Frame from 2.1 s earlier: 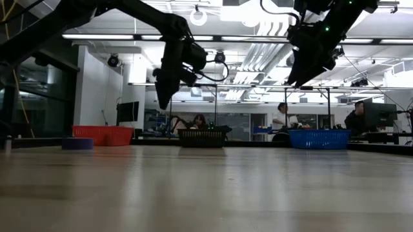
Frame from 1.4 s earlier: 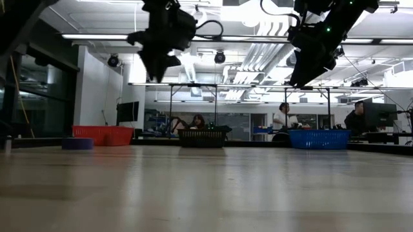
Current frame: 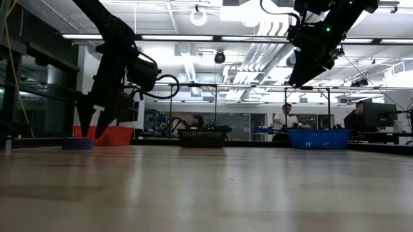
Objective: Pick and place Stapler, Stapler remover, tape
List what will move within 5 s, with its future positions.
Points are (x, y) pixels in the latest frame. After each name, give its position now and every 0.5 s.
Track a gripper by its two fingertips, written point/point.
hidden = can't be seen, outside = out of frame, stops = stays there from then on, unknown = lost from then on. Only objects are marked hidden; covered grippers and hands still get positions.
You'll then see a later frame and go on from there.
blue tape roll: (77, 144) (81, 143) (85, 143) (168, 114) (195, 98) (200, 105) (205, 112) (208, 116) (205, 118) (203, 119) (202, 121)
robot's left gripper: (95, 138)/(84, 136) (96, 144)/(85, 143) (97, 144)/(94, 144) (169, 111)/(169, 112) (192, 92)/(192, 94) (198, 96)/(199, 97) (205, 103)/(206, 104) (197, 117)/(198, 118) (196, 119)/(197, 120) (199, 115)/(200, 116) (197, 118)/(198, 119)

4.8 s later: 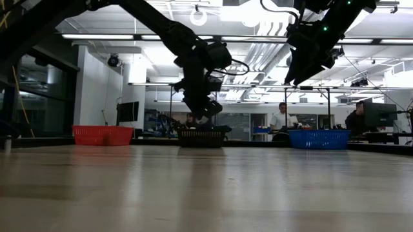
blue tape roll: (202, 119) (202, 122) (202, 123) (204, 125) (205, 127) (205, 128) (205, 128) (206, 131) stops
robot's left gripper: (197, 116)/(198, 117) (197, 120)/(198, 121) (197, 120)/(199, 122) (197, 121)/(202, 127) (199, 120)/(205, 128) (201, 112)/(208, 120) (203, 107)/(210, 113) (202, 118)/(203, 118) (199, 126)/(199, 126) (200, 116)/(200, 116) (205, 91)/(205, 91)
robot's right gripper: (287, 83)/(295, 85) (287, 83)/(295, 85) (287, 83)/(294, 85) (288, 84)/(295, 86) (289, 84)/(296, 86) (289, 84)/(296, 86) (289, 84)/(296, 86) (289, 85)/(296, 86) (289, 85)/(296, 86) (290, 84)/(295, 87) (304, 63)/(307, 72)

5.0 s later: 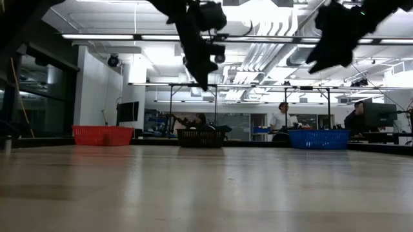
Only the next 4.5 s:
robot's left gripper: (205, 91)/(205, 91) (242, 89)/(242, 89) (221, 72)/(222, 72) (172, 63)/(172, 63) (137, 60)/(137, 60) (127, 66)/(127, 66) (113, 67)/(113, 67) (111, 64)/(111, 64) stops
robot's right gripper: (304, 63)/(307, 72) (317, 62)/(319, 75) (320, 64)/(321, 77) (320, 65)/(322, 78) (320, 65)/(322, 78) (320, 62)/(324, 78) (330, 19)/(325, 38) (320, 20)/(310, 40) (315, 57)/(309, 71) (315, 64)/(310, 78)

